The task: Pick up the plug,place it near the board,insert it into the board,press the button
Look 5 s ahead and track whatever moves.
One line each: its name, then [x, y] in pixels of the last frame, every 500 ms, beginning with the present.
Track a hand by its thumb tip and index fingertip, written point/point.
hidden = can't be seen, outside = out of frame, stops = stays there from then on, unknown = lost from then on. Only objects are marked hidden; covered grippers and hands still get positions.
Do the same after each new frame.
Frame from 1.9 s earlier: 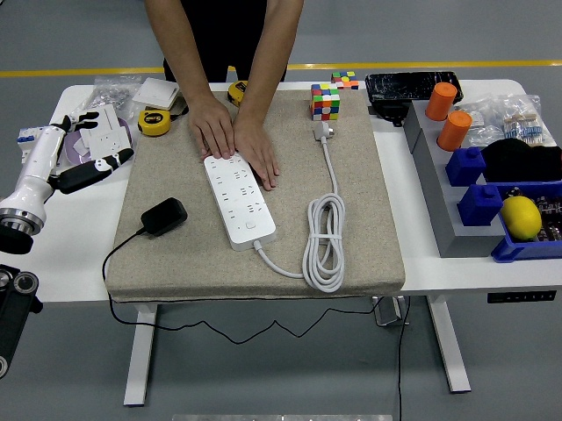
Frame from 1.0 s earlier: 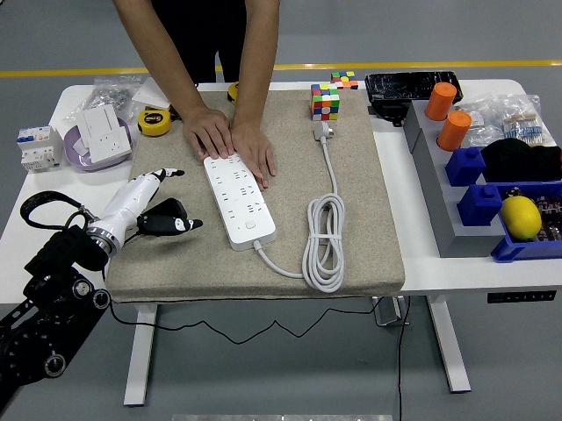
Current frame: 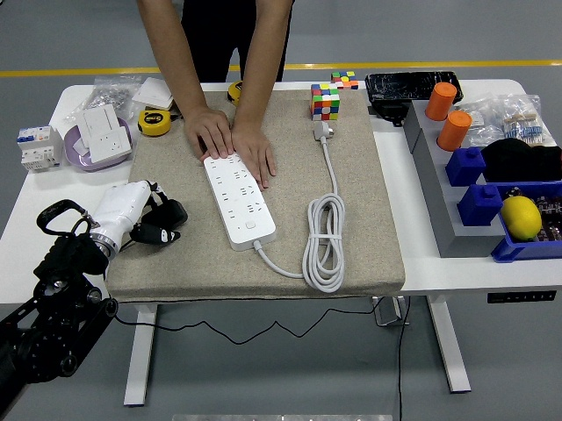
black power adapter plug: [164, 218] [169, 205] [205, 189] [212, 192] [209, 196] stops
white and black robot hand: [179, 235]/[166, 201] [184, 221]/[170, 189] [218, 208]/[211, 175] [223, 210]/[217, 177] [217, 215]/[214, 181] [217, 216]/[215, 182] [215, 216]/[213, 182] [214, 214]/[220, 173] [213, 216]/[225, 172] [212, 212]/[226, 166] [227, 168]/[220, 108]

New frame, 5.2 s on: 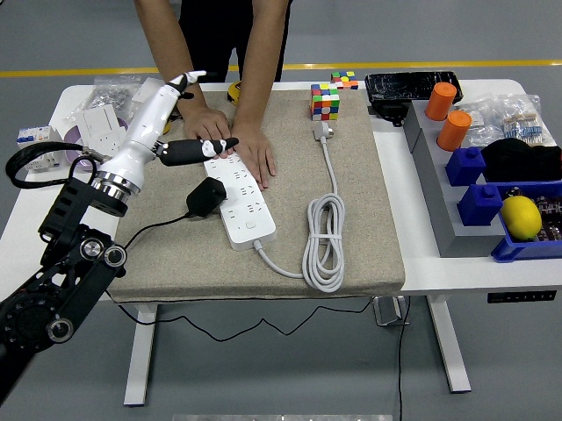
white and black robot hand: [237, 141]/[215, 74] [87, 112]/[103, 99] [107, 152]/[108, 146] [177, 189]/[164, 172] [218, 202]/[203, 180] [235, 205]/[218, 180] [246, 207]/[227, 179] [252, 209]/[233, 180] [256, 210]/[237, 180] [258, 210]/[239, 182] [258, 213]/[240, 185]

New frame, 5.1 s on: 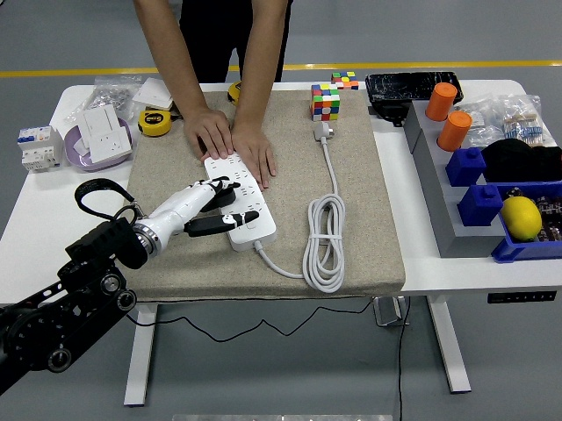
white and black robot hand: [258, 214]/[240, 185] [260, 158]/[243, 131] [228, 207]/[232, 180] [235, 232]/[248, 218] [235, 238]/[247, 216] [238, 240]/[250, 220] [238, 243]/[251, 225] [238, 235]/[252, 217] [238, 186]/[248, 164] [93, 159]/[92, 114] [136, 159]/[127, 124]

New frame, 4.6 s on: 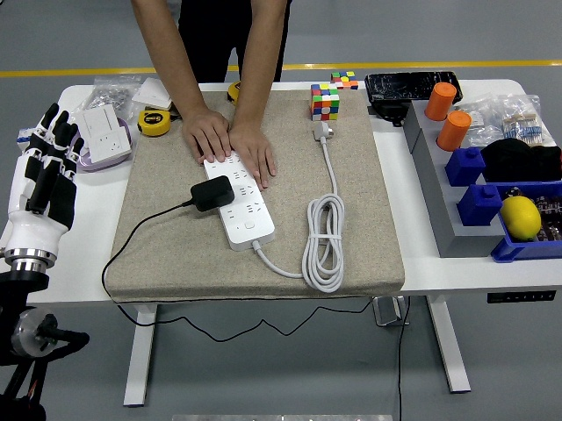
white and black robot hand: [60, 156]/[56, 106] [155, 160]/[145, 129] [190, 203]/[194, 180] [220, 229]/[231, 212] [239, 241]/[251, 226] [243, 244]/[255, 228] [241, 243]/[253, 226] [237, 240]/[249, 224] [238, 244]/[251, 225] [242, 229]/[256, 210] [237, 176]/[237, 148]

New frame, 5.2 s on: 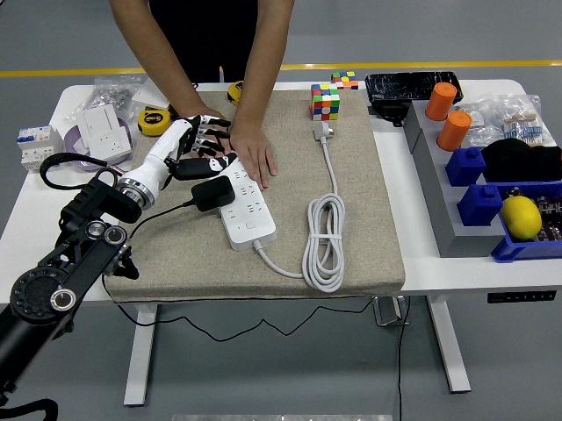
white and black robot hand: [235, 155]/[230, 124] [244, 191]/[232, 149] [228, 218]/[219, 172] [226, 210]/[215, 178] [226, 204]/[219, 177] [228, 203]/[220, 178] [230, 203]/[224, 177] [223, 171]/[198, 135] [158, 117]/[135, 97] [103, 93]/[88, 89] [95, 96]/[79, 93]
human hand on the left: [228, 132]/[227, 153] [232, 97]/[258, 84] [224, 123]/[230, 140] [229, 134]/[230, 153] [229, 134]/[231, 153] [229, 134]/[230, 154] [229, 134]/[230, 154] [229, 134]/[230, 154] [248, 156]/[241, 170] [242, 174]/[242, 191] [230, 177]/[238, 198]
human hand on the right: [202, 159]/[262, 189] [202, 159]/[262, 189] [202, 159]/[262, 189] [202, 159]/[262, 189] [202, 159]/[262, 189] [202, 159]/[263, 189] [202, 159]/[263, 189] [202, 159]/[263, 189] [213, 157]/[262, 181] [224, 169]/[250, 196] [227, 177]/[242, 210]

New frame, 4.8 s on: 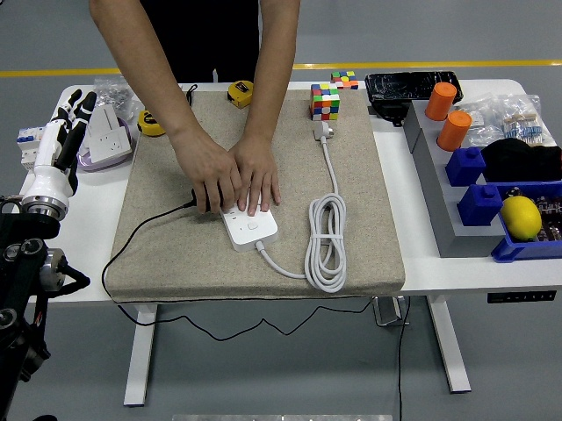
white and black robot hand: [94, 94]/[79, 91] [97, 99]/[80, 96] [104, 102]/[84, 96] [148, 125]/[117, 103] [193, 148]/[162, 116] [220, 176]/[197, 143] [241, 201]/[224, 166] [238, 208]/[217, 176] [233, 210]/[212, 178] [233, 209]/[213, 178] [232, 205]/[214, 177]
human hand on the left: [230, 177]/[238, 198] [230, 177]/[237, 198] [230, 176]/[237, 197] [234, 167]/[245, 196] [230, 135]/[231, 154] stops
human hand on the right: [227, 177]/[242, 210] [227, 177]/[242, 210] [227, 177]/[242, 210] [216, 155]/[263, 191] [209, 156]/[263, 191] stops

